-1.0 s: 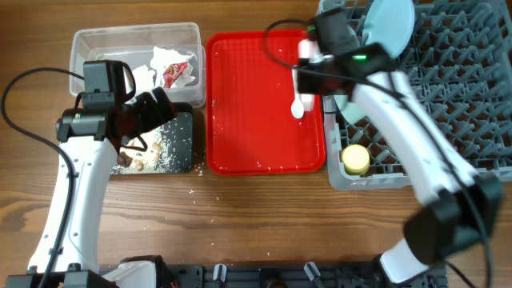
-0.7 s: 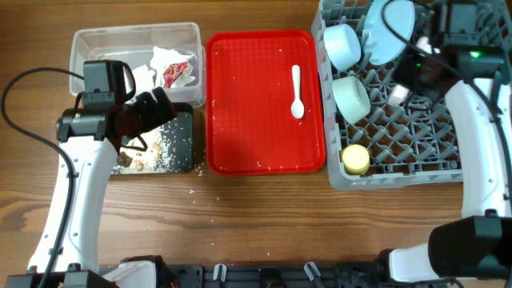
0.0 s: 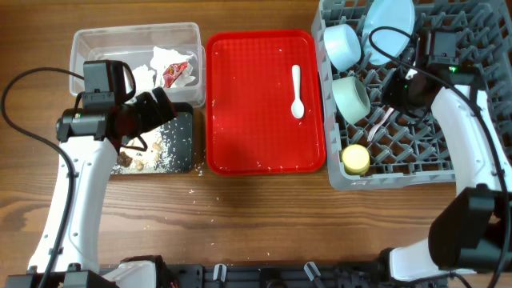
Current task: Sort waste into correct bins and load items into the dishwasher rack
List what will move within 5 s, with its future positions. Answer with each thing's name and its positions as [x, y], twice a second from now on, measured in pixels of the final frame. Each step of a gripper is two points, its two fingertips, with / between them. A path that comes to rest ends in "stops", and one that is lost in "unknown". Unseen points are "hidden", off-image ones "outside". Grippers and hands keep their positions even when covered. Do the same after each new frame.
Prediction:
white plastic spoon: [297, 92] [297, 92] [297, 92] [296, 92] [297, 95] [330, 85] [367, 107] [381, 120] hidden [382, 119] [382, 119]
robot's right gripper: [385, 101]/[397, 108] [294, 78]/[309, 78] [293, 82]/[305, 82] [292, 95]/[300, 96] [295, 98]/[297, 99] [321, 76]/[324, 76] [400, 96]/[403, 98] [382, 100]/[394, 108] [333, 115]/[380, 112] [326, 118]/[372, 118] [332, 109]/[378, 92]

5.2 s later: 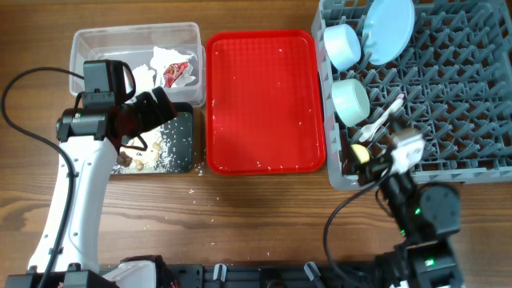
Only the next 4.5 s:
robot's left gripper: [136, 125]/[172, 106] [136, 125]/[172, 106] [136, 125]/[172, 106] [136, 125]/[172, 106] [134, 113]/[170, 95] [108, 107]/[154, 102] [124, 146]/[166, 145] [132, 154]/[172, 152] stops
robot's right gripper: [338, 136]/[381, 122] [333, 159]/[372, 145] stops

